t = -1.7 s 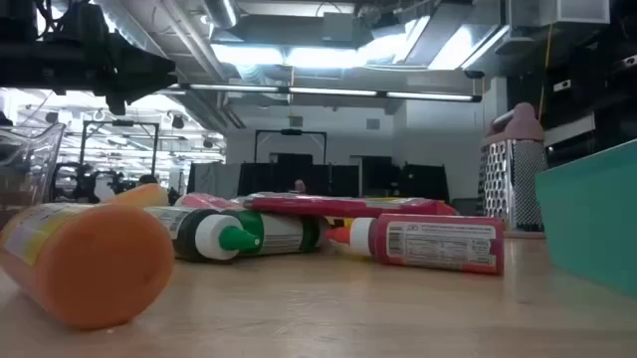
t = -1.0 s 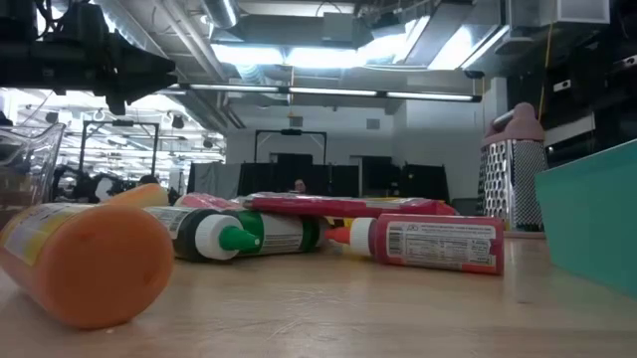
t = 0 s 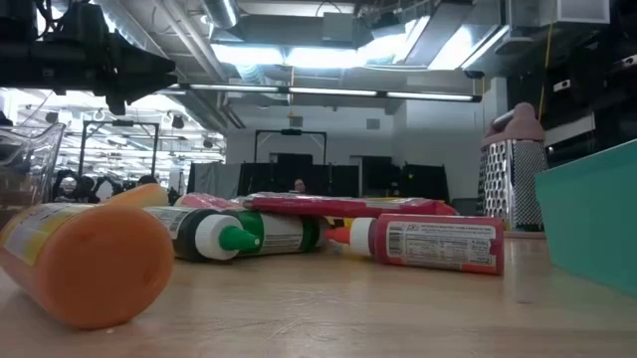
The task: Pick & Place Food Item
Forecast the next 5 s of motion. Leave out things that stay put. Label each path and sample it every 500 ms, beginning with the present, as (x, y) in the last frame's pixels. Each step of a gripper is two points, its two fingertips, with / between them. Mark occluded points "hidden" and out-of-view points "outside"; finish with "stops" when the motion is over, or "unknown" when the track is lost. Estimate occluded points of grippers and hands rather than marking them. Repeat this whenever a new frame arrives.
robot's left gripper: (176, 80)/(176, 68) (176, 80)/(176, 68) (176, 78)/(176, 67) (176, 72)/(174, 59) (177, 73)/(171, 59) (174, 44)/(167, 30) (219, 91)/(218, 84) (252, 150)/(252, 147) (268, 131)/(268, 126) stops
robot's right gripper: (617, 26)/(558, 55) (569, 25)/(530, 47) (522, 47)/(507, 65) (508, 62)/(504, 81) (512, 53)/(504, 77) (514, 39)/(503, 67) (461, 61)/(463, 80) (402, 115)/(412, 124) (399, 167)/(409, 179) (406, 187)/(415, 206) (405, 182)/(416, 207)

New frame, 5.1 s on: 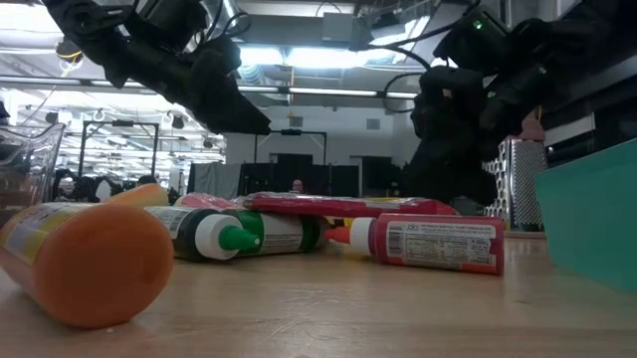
red snack packet: (348, 205) (336, 195) (324, 186) (340, 161) (399, 113) (458, 65) (570, 55) hidden hidden hidden hidden
robot's left gripper: (268, 130)/(268, 124) (267, 131)/(268, 124) (267, 131)/(268, 124) (267, 131)/(267, 125) (265, 135)/(265, 129) (262, 140)/(262, 135) (262, 140)/(262, 135) (262, 139)/(262, 134) (263, 141)/(263, 136) (263, 160)/(264, 156) (264, 164)/(264, 161)
robot's right gripper: (403, 188)/(414, 212) (389, 207)/(399, 231) (381, 211)/(382, 212) (333, 82)/(333, 82) (378, 31)/(378, 31) outside outside outside outside outside outside

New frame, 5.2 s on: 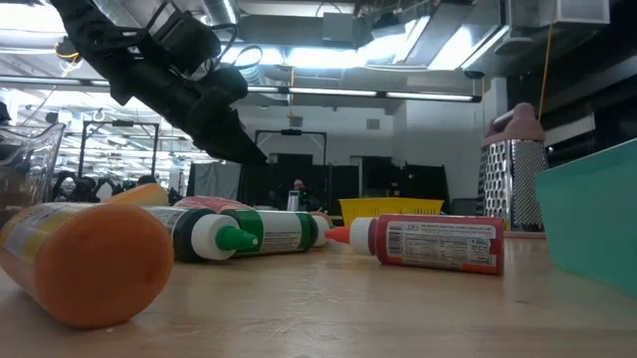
red snack packet: hidden (603, 111) (597, 99) hidden hidden hidden hidden hidden hidden hidden hidden
teal plastic bin: (591, 217) (586, 217) (583, 216) (568, 214) (553, 213) (544, 212) stops
red squeeze bottle: (426, 243) (426, 243) (426, 243) (409, 243) (392, 243) (381, 244) stops
robot's left gripper: (264, 164)/(264, 161) (263, 165)/(263, 162) (263, 165)/(263, 162) (263, 165)/(263, 162) (264, 163)/(265, 159) (286, 122)/(287, 118) (286, 99)/(291, 94) (288, 99)/(292, 96) (288, 103)/(292, 100) (289, 99)/(293, 95) (288, 105)/(291, 102)
robot's right gripper: outside (608, 29)/(608, 29) (584, 21)/(585, 21) outside outside (508, 62)/(531, 69) (421, 59)/(443, 59) (421, 47)/(442, 48) (410, 76)/(432, 77) (412, 34)/(423, 36) (406, 74)/(419, 73)

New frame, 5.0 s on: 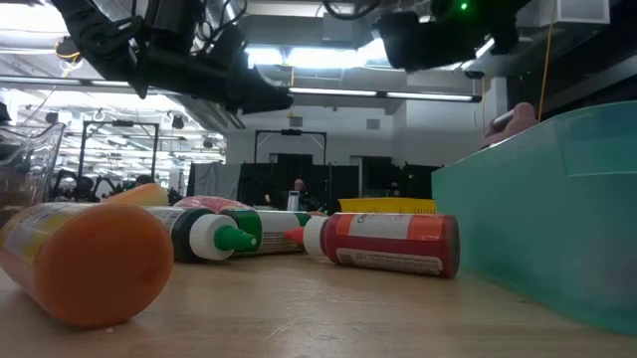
robot's left gripper: (288, 105)/(291, 102) (286, 107)/(290, 105) (286, 112)/(289, 109) (286, 112)/(289, 110) (284, 120)/(287, 118) (281, 126)/(284, 125) (283, 120)/(286, 118) (279, 125)/(283, 123) (276, 136)/(279, 134) stops
robot's right gripper: (406, 74)/(419, 73) (398, 59)/(409, 58) (382, 63)/(393, 63) outside (222, 2)/(235, 7) (337, 72)/(349, 67) (344, 54)/(360, 54) outside/(202, 5) (255, 79)/(262, 80) (251, 81)/(258, 80) (257, 96)/(263, 95)

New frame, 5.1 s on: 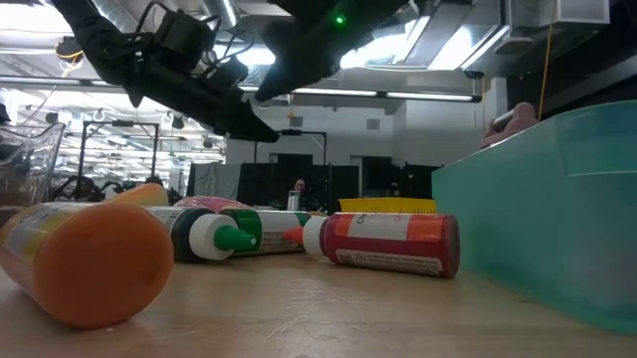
pink frosted donut: (211, 214) (211, 214) (211, 214) (211, 214) (211, 214) (211, 214) (211, 214) (211, 214) (221, 200) (298, 121) (376, 153)
robot's left gripper: (274, 140)/(277, 139) (274, 142)/(276, 141) (272, 149)/(273, 147) (266, 159)/(267, 156) (247, 178)/(250, 178) (237, 186)/(240, 185) stops
robot's right gripper: (259, 102)/(264, 100) (270, 138)/(271, 140) (290, 199)/(292, 199) (241, 159)/(246, 167) (229, 198)/(239, 203) (229, 198)/(240, 202) (229, 209)/(240, 214) (232, 215)/(235, 216) (235, 190)/(235, 190) (329, 102)/(329, 102) (387, 147)/(387, 147)

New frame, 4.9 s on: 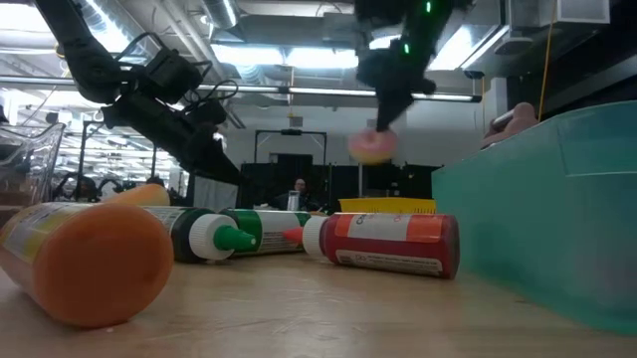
pink frosted donut: (372, 146) (397, 200) (391, 206) hidden hidden hidden hidden hidden hidden hidden hidden
orange frosted donut: (134, 204) (134, 204) (134, 204) (134, 204) (134, 204) (134, 204) (134, 204) (134, 204) (134, 204) (160, 199) (262, 179)
robot's left gripper: (240, 183)/(243, 181) (238, 186)/(240, 184) (238, 186)/(240, 184) (237, 186)/(240, 185) (238, 186)/(240, 185) (235, 183)/(230, 180) (202, 161)/(194, 158) (203, 195)/(192, 192) (203, 222)/(192, 219) (215, 225)/(212, 225) (283, 160)/(283, 160)
robot's right gripper: (382, 137)/(382, 137) (391, 195)/(391, 195) (387, 196)/(387, 196) (381, 193)/(392, 198) (344, 128)/(353, 139) (330, 106)/(339, 118) (330, 106)/(339, 118) (329, 103)/(337, 115) (329, 102)/(337, 114) (329, 102)/(337, 115) (322, 93)/(331, 104)

